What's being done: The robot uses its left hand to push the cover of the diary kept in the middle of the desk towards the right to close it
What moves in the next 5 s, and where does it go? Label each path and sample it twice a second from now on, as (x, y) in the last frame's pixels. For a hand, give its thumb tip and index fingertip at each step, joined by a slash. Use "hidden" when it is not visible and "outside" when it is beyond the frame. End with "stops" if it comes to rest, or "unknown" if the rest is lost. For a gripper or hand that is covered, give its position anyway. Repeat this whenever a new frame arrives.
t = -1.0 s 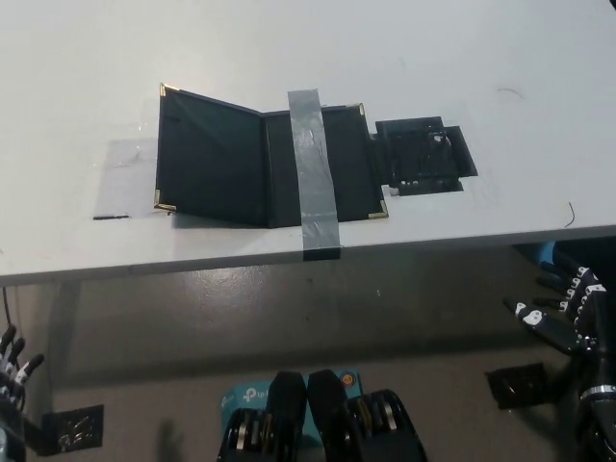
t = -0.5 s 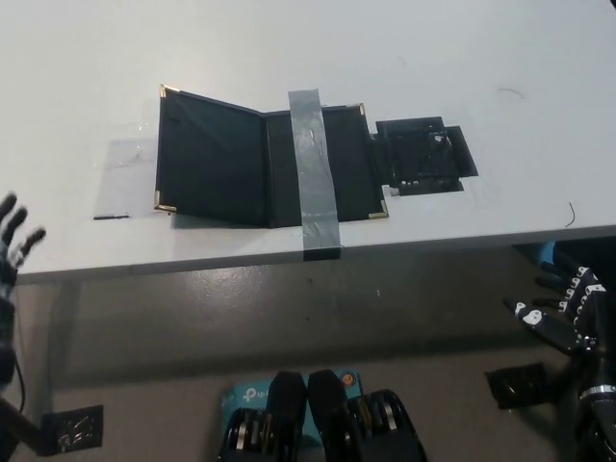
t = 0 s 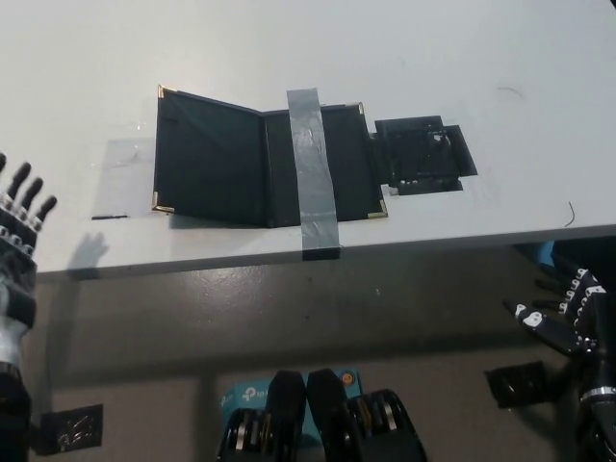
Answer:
black diary with gold corners: (268, 162) (268, 162) (268, 163) (268, 169) (267, 168) (266, 165) (270, 165) (279, 164) (282, 162) (312, 158) (313, 162)
left robot hand: (0, 183)/(2, 156) (12, 181)/(53, 175) (63, 130)/(110, 137) (76, 160)/(120, 170) (63, 162)/(107, 174) (40, 162)/(84, 173) (40, 167)/(87, 175) (101, 169)/(149, 173) (115, 172)/(167, 174) (192, 123)/(221, 130) (391, 164)/(384, 163)

